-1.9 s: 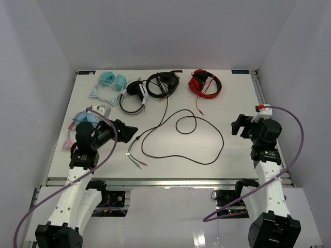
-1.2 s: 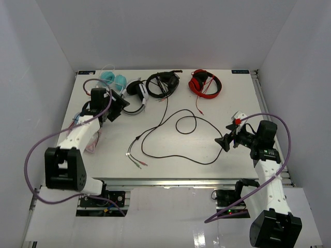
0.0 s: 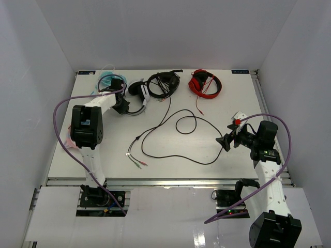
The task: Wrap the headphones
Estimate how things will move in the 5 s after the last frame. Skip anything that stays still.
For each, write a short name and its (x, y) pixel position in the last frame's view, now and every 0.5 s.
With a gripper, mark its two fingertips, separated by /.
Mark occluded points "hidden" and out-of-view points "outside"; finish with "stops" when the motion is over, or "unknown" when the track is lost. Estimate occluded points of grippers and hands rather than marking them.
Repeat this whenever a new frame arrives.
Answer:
white and black headphones: (136, 97) (142, 98) (152, 107) (164, 98) (168, 85) (166, 64) (157, 50) (168, 93) (180, 130) (185, 135) (195, 143)
black headphone cable: (175, 135) (176, 135) (176, 137) (177, 135) (177, 131) (178, 128) (179, 123) (184, 128) (188, 132) (188, 134) (191, 134)
robot's left gripper: (127, 112)/(127, 112) (122, 108)/(122, 108) (131, 105)/(131, 105) (147, 101)/(147, 101) (150, 92)/(150, 92) (153, 76)/(153, 76) (135, 67)/(135, 67) (140, 109)/(140, 109) (160, 118)/(160, 118) (164, 125)/(164, 125) (178, 127)/(178, 127)
robot's right gripper: (216, 138)/(227, 126) (216, 139)/(226, 127) (210, 136)/(218, 119) (191, 144)/(191, 126) (178, 142)/(177, 125) (166, 130)/(166, 118) (179, 114)/(179, 114) (213, 87)/(214, 87) (205, 88)/(206, 88) (211, 99)/(211, 99) (205, 94)/(205, 94)

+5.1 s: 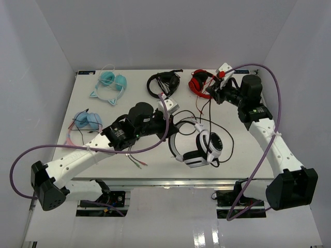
white and black headphones: (197, 144) (201, 149) (204, 151) (202, 136) (209, 109) (214, 82) (186, 48) (167, 65) (173, 105) (177, 116) (178, 129)
black headphone cable: (191, 134) (191, 134) (191, 135) (190, 133) (189, 130) (188, 121) (181, 111) (175, 115) (177, 126) (178, 128) (179, 132)
robot's left gripper: (179, 130)/(179, 130) (183, 136)/(183, 136) (187, 139)/(187, 139) (178, 124)/(178, 124) (183, 102)/(183, 102) (188, 74)/(188, 74) (152, 43)/(152, 43) (131, 58)/(131, 58) (151, 101)/(151, 101) (155, 110)/(155, 110) (158, 118)/(158, 118)
robot's right gripper: (206, 89)/(206, 88) (205, 86)/(206, 86) (199, 92)/(199, 92) (199, 102)/(200, 102) (185, 108)/(186, 107) (179, 112)/(178, 108) (172, 139)/(171, 133) (174, 121)/(177, 114) (193, 105)/(196, 99) (196, 104)/(200, 98) (189, 109)/(194, 101)

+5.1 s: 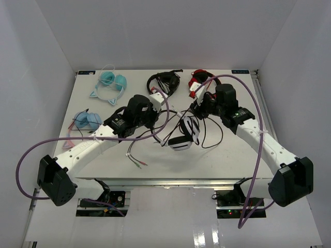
white and black headphones: (178, 131) (187, 112) (189, 91) (181, 102) (172, 114) (176, 124) (187, 94) (173, 35) (157, 71) (168, 129) (184, 104)
black headphone cable: (179, 133) (177, 125) (176, 114) (174, 120) (173, 127) (174, 132) (175, 113) (166, 88) (163, 106) (171, 131) (174, 115)
robot's left gripper: (158, 118)/(158, 118) (162, 103)/(162, 103) (171, 64)/(171, 64) (128, 51)/(128, 51) (141, 94)/(141, 94) (156, 116)/(156, 116) (169, 85)/(169, 85) (134, 35)/(134, 35) (130, 80)/(130, 80) (148, 111)/(148, 111) (167, 87)/(167, 87)
robot's right gripper: (189, 110)/(193, 103) (185, 125)/(187, 118) (175, 127)/(174, 121) (176, 132)/(176, 132) (185, 106)/(185, 105) (200, 101)/(200, 100) (180, 127)/(180, 123) (177, 138)/(177, 137) (182, 121)/(182, 121) (192, 104)/(193, 102) (180, 128)/(181, 126)

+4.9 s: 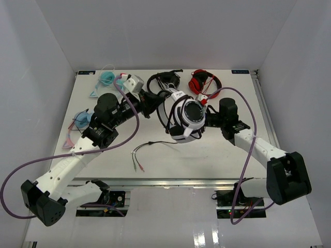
white and black headphones: (183, 115) (188, 59) (187, 54) (180, 42) (169, 39) (163, 69) (170, 120) (177, 123) (187, 104) (184, 85) (174, 89)
black headphone cable: (174, 124) (173, 81) (175, 75) (171, 68) (167, 68) (168, 86) (177, 118) (179, 124) (184, 108) (184, 93) (177, 97)
robot's left gripper: (164, 97)/(164, 97) (170, 52)/(170, 52) (168, 48)/(168, 48) (162, 41)/(162, 41) (138, 39)/(138, 39) (136, 64)/(136, 64) (152, 109)/(152, 109) (159, 107)/(159, 107) (170, 91)/(170, 91) (160, 72)/(160, 72) (150, 96)/(150, 96)
robot's right gripper: (182, 125)/(183, 123) (176, 126)/(176, 120) (169, 122)/(170, 107) (162, 130)/(162, 128) (165, 131)/(165, 131) (179, 122)/(179, 122) (200, 94)/(200, 94) (184, 116)/(184, 116) (178, 130)/(176, 124) (176, 126)/(176, 126) (178, 126)/(178, 126)

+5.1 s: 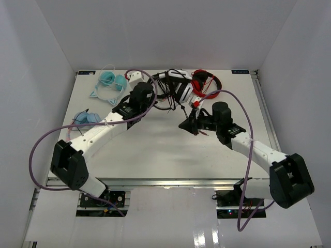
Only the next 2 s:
white and black headphones: (172, 89) (170, 125) stops
black headphone cable: (176, 97) (175, 128) stops
robot's left gripper: (150, 96)/(150, 96) (150, 126)/(150, 126) (146, 129)/(161, 129) (140, 122)/(155, 128) (138, 131)/(152, 140)
robot's right gripper: (178, 126)/(178, 126) (184, 145)/(184, 145) (184, 150)/(188, 139) (210, 130)/(222, 119) (217, 124)/(233, 118)

